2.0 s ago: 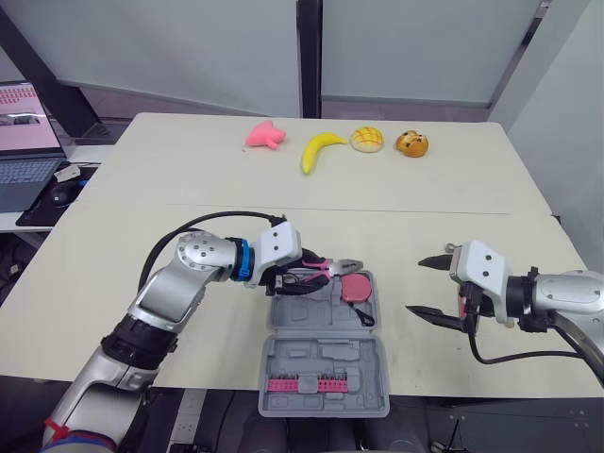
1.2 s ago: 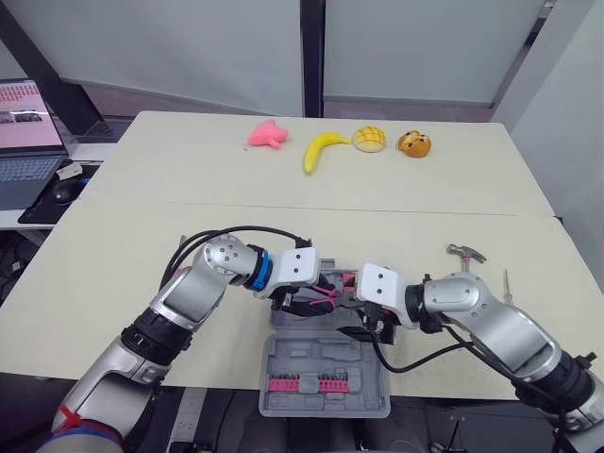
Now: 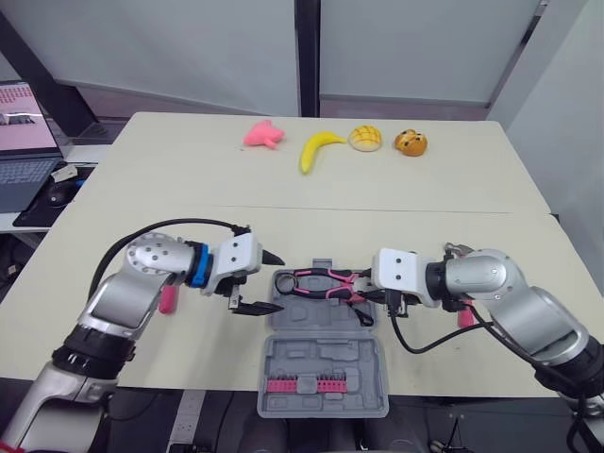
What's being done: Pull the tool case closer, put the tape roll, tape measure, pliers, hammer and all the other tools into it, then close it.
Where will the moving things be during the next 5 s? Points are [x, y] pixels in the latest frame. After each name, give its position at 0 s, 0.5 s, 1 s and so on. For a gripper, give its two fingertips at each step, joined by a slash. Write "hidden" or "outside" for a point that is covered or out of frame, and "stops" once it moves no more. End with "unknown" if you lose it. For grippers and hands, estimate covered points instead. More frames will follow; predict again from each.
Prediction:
pink and black pliers: [333, 284] [327, 300] [314, 308] [312, 310] [310, 312] [309, 312] [308, 311] [308, 311] [308, 311] [310, 308] [313, 297]
grey tool case: [324, 344] [324, 344] [324, 344] [322, 344] [321, 344] [320, 343] [319, 343] [319, 343] [319, 343] [319, 340] [318, 328]
left gripper: [285, 264]/[284, 309] [246, 290]/[244, 338] [244, 286]/[245, 334] [247, 285]/[248, 333] [249, 284]/[251, 331] [248, 286]/[250, 333] [246, 289]/[249, 335] [236, 313]/[238, 335] [248, 327]/[249, 335] [268, 325]/[269, 329] [275, 311]/[275, 314]
right gripper: [355, 278]/[355, 292] [350, 294]/[349, 305] [333, 303]/[332, 310] [330, 305]/[329, 312] [327, 307]/[326, 314] [323, 308]/[322, 315] [319, 310]/[318, 315] [372, 317]/[372, 321] [386, 324]/[386, 327] [373, 327]/[373, 330] [364, 320]/[364, 323]

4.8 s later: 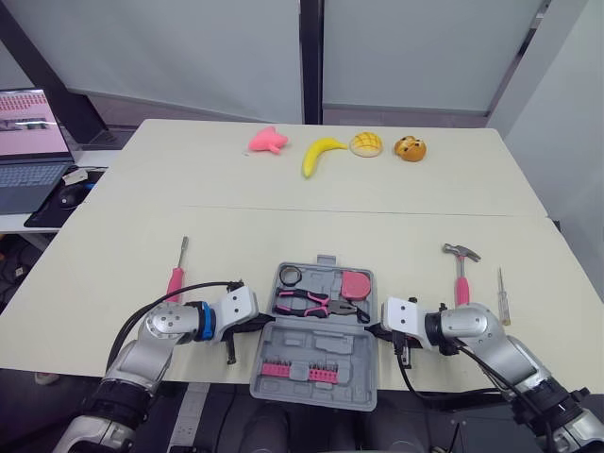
pink and black pliers: [312, 304] [313, 288] [312, 283] stops
grey tool case: [318, 335] [318, 317] [318, 310] stops
left gripper: [275, 318]/[275, 321] [277, 300]/[277, 303] [277, 295]/[277, 298] [277, 292]/[276, 294] [258, 289]/[257, 292] [176, 292]/[189, 301] [90, 308]/[126, 324] [98, 312]/[136, 330] [180, 287]/[204, 324] [266, 266]/[273, 322] [291, 267]/[291, 328]
right gripper: [365, 327]/[365, 329] [362, 310]/[362, 312] [361, 302]/[361, 305] [360, 298]/[360, 301] [372, 294]/[372, 297] [439, 287]/[433, 293] [524, 299]/[501, 313] [548, 314]/[513, 334] [553, 308]/[516, 328] [525, 292]/[497, 300] [510, 291]/[490, 290]

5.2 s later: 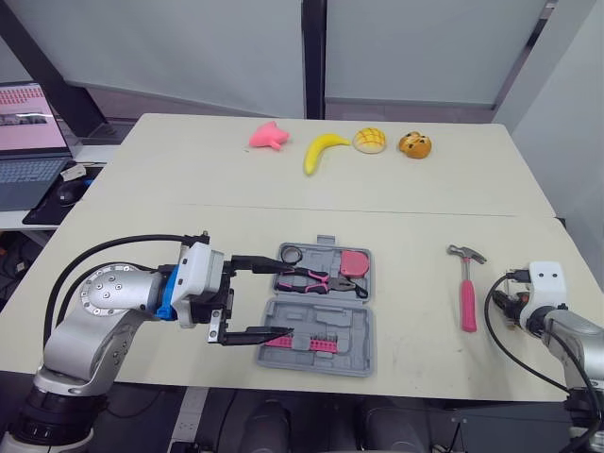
clear tester screwdriver: [510, 302] [481, 298] [452, 293] [420, 318] [400, 319] [394, 316] [391, 315] [391, 315] [388, 314] [390, 320] [410, 323]
left gripper: [295, 269]/[293, 330] [295, 271]/[293, 332] [295, 273]/[293, 335] [293, 276]/[292, 338] [296, 277]/[294, 340] [296, 275]/[296, 337] [289, 277]/[290, 338] [290, 283]/[293, 343] [291, 284]/[296, 343] [295, 286]/[299, 344] [300, 287]/[304, 344]
right gripper: [512, 295]/[494, 293] [481, 290]/[467, 289] [450, 284]/[441, 285] [419, 313]/[411, 314] [400, 314]/[393, 316] [402, 303]/[386, 305] [407, 264]/[400, 289] [377, 306]/[393, 318] [381, 307]/[392, 313] [386, 312]/[393, 316] [405, 318]/[409, 323]

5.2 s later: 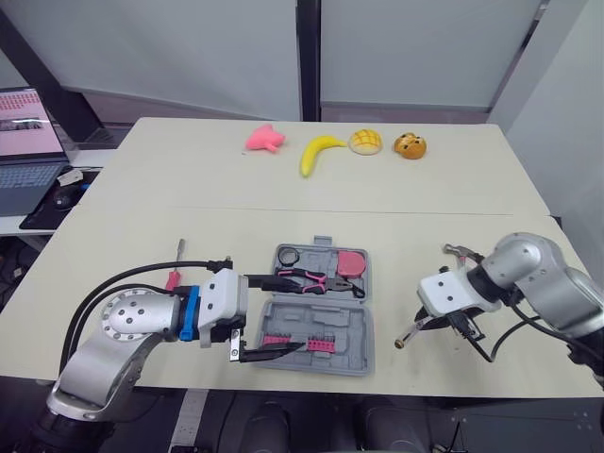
clear tester screwdriver: [422, 323] [432, 330] [422, 312] [414, 302] [405, 304] [400, 302] [401, 302] [408, 298] [375, 303] [316, 315] [304, 311]
left gripper: [303, 288]/[306, 344] [314, 278]/[315, 340] [321, 276]/[323, 336] [322, 277]/[324, 337] [315, 281]/[317, 340] [294, 287]/[298, 344] [297, 281]/[301, 338] [281, 274]/[288, 328] [255, 278]/[262, 330] [223, 290]/[229, 340] [223, 290]/[229, 339]
right gripper: [416, 320]/[419, 327] [436, 334]/[432, 339] [425, 312]/[418, 315] [415, 300]/[408, 302] [411, 293]/[403, 295] [422, 292]/[394, 313] [411, 296]/[394, 308] [414, 296]/[405, 302] [382, 302]/[378, 308] [326, 313]/[325, 320] [310, 310]/[308, 315]

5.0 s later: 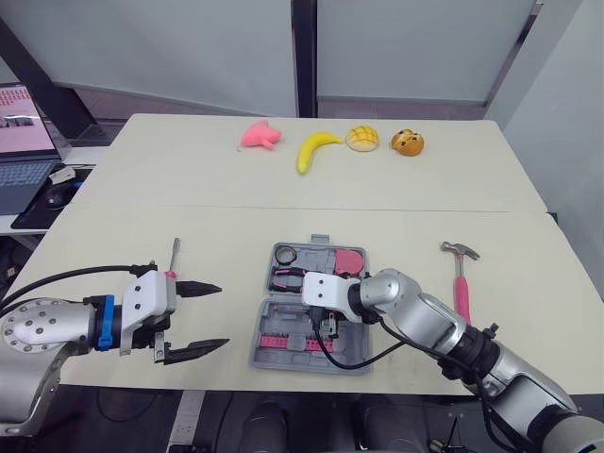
left gripper: [223, 290]/[229, 339] [226, 288]/[234, 337] [226, 292]/[234, 342] [226, 295]/[234, 344] [208, 286]/[224, 328] [129, 287]/[165, 307] [90, 320]/[130, 332] [117, 303]/[154, 320] [191, 258]/[219, 291] [284, 247]/[291, 300] [293, 249]/[300, 303]
right gripper: [310, 310]/[308, 315] [306, 308]/[304, 314] [304, 307]/[302, 313] [302, 304]/[301, 308] [312, 285]/[311, 289] [420, 264]/[414, 270] [515, 297]/[491, 313] [519, 297]/[485, 319] [515, 277]/[479, 296] [470, 264]/[449, 268] [468, 267]/[446, 266]

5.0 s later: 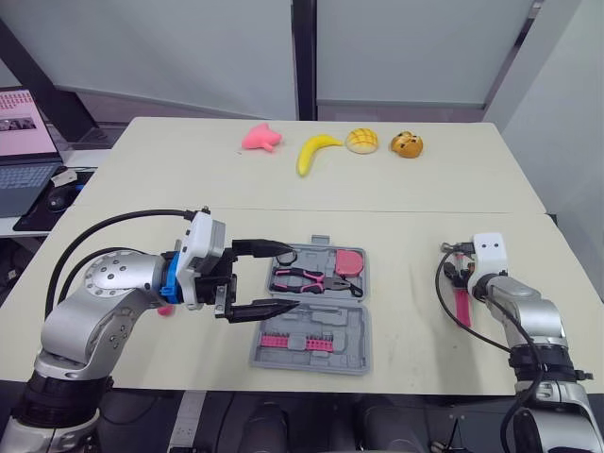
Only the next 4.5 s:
pink-handled hammer: [461, 284] [462, 285] [442, 308] [419, 323] [411, 320] [407, 319] [406, 319] [404, 319] [401, 318] [397, 317]
left gripper: [293, 249]/[300, 303] [293, 250]/[299, 303] [288, 258]/[295, 310] [288, 267]/[294, 320] [287, 269]/[293, 323] [285, 272]/[291, 327] [281, 277]/[288, 332] [280, 279]/[289, 334] [285, 279]/[295, 333] [289, 279]/[301, 332]
right gripper: [468, 267]/[446, 266] [463, 267]/[453, 268] [438, 288]/[428, 290] [415, 301]/[405, 303] [409, 298]/[399, 300] [404, 292]/[401, 297] [399, 282]/[408, 293] [396, 280]/[411, 293] [394, 288]/[406, 297] [392, 296]/[402, 302]

